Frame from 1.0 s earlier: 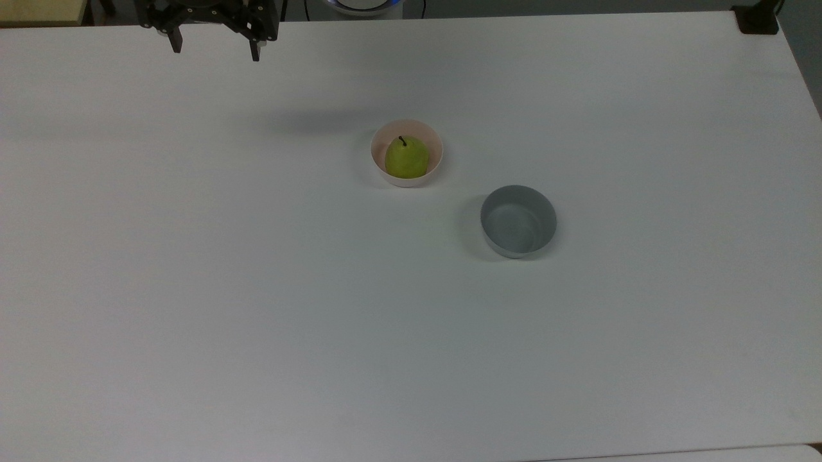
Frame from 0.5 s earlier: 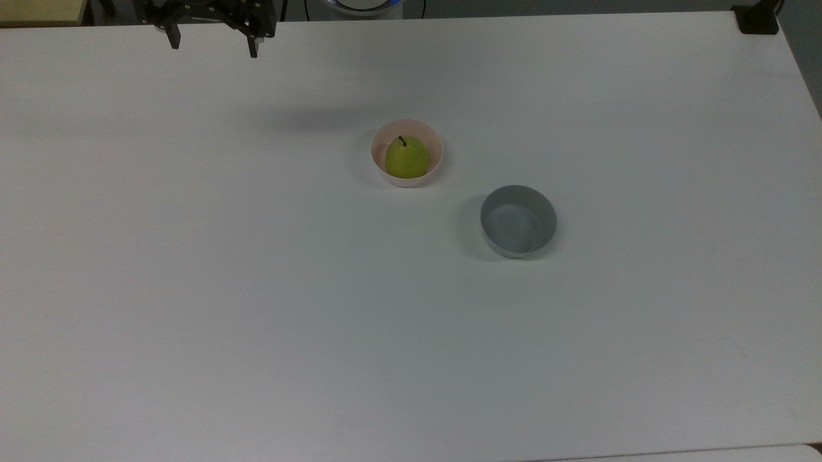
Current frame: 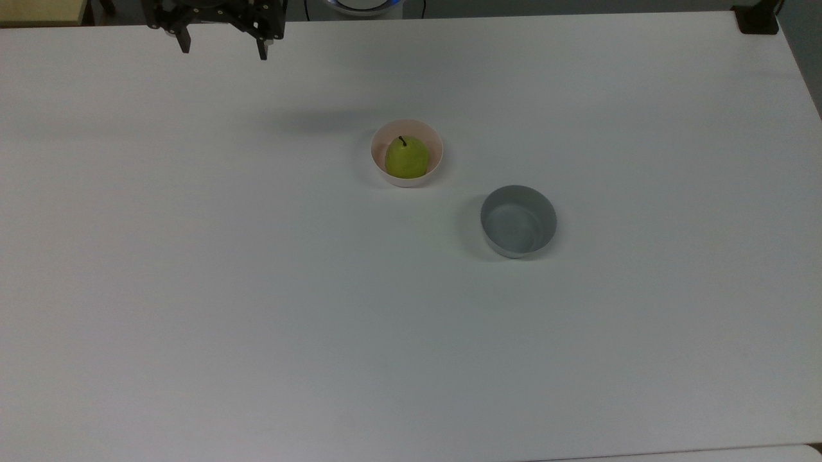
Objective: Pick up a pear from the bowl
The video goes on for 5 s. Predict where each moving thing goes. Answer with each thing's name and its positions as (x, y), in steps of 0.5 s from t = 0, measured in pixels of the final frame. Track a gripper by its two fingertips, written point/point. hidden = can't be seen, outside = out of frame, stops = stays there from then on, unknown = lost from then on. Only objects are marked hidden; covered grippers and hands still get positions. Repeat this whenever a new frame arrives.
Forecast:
green pear: (407, 158) (407, 158) (407, 158) (407, 158) (407, 158) (407, 158) hidden hidden (411, 127) (383, 107) (304, 94)
gripper: (194, 47)/(263, 54) (268, 64)/(337, 61) (350, 63)/(415, 50) (380, 91)/(437, 76) (383, 128)/(434, 111) (381, 147)/(429, 131) (383, 154)/(425, 140) (387, 154)/(421, 142) (390, 133)/(427, 120) (372, 86)/(413, 72) (274, 82)/(319, 74)

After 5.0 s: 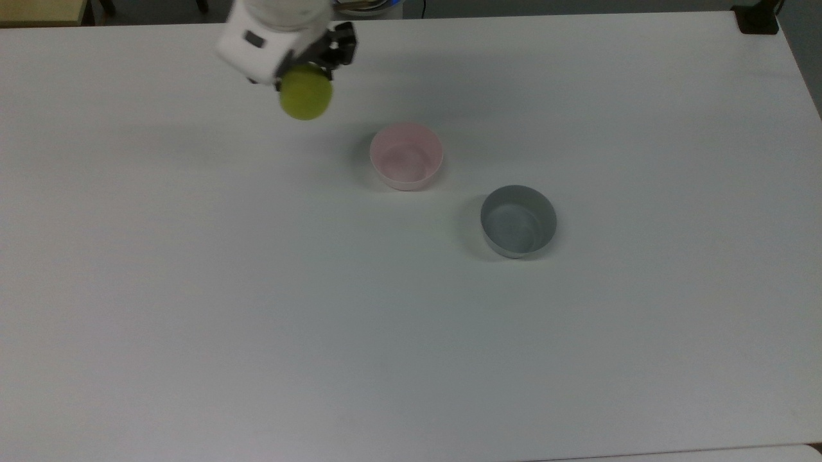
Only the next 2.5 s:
green pear: (306, 94) (280, 107) (294, 160) (303, 182) stops
gripper: (281, 83)/(326, 74) (256, 97)/(301, 90) (272, 151)/(312, 143) (281, 173)/(319, 166) (275, 175)/(329, 166) (250, 119)/(313, 112)

